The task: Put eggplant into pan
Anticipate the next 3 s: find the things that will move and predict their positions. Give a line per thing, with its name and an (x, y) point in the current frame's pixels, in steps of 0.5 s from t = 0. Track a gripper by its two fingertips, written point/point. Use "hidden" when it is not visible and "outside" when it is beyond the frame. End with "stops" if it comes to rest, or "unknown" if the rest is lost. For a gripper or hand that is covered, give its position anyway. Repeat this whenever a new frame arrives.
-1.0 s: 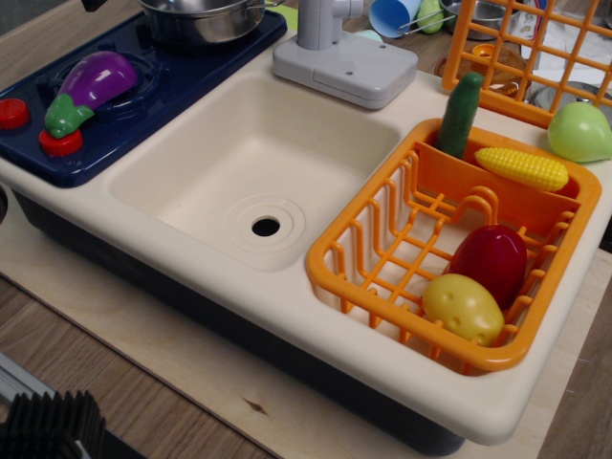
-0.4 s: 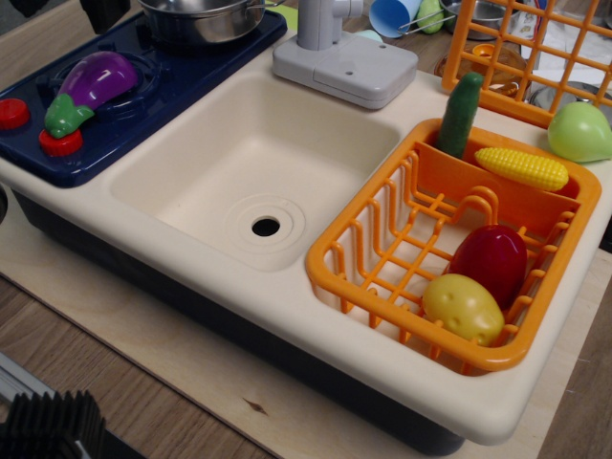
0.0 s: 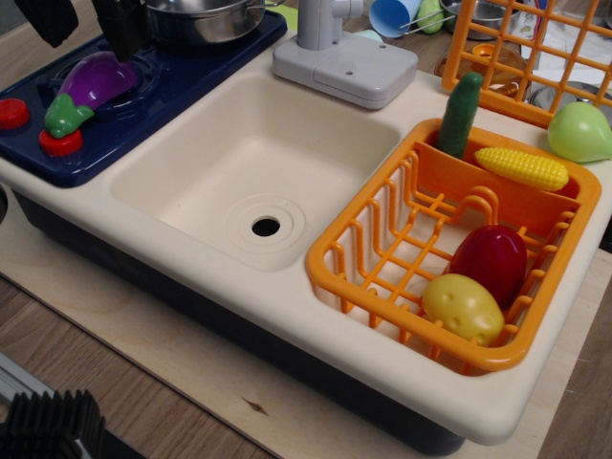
purple toy eggplant: (93, 89) (91, 89) (81, 71) (66, 27) (57, 1) hidden hidden
black robot gripper: (56, 43)/(127, 57) (79, 72)/(140, 91) (67, 66)/(125, 83) (60, 25)/(118, 38) (55, 0)/(114, 11) outside outside

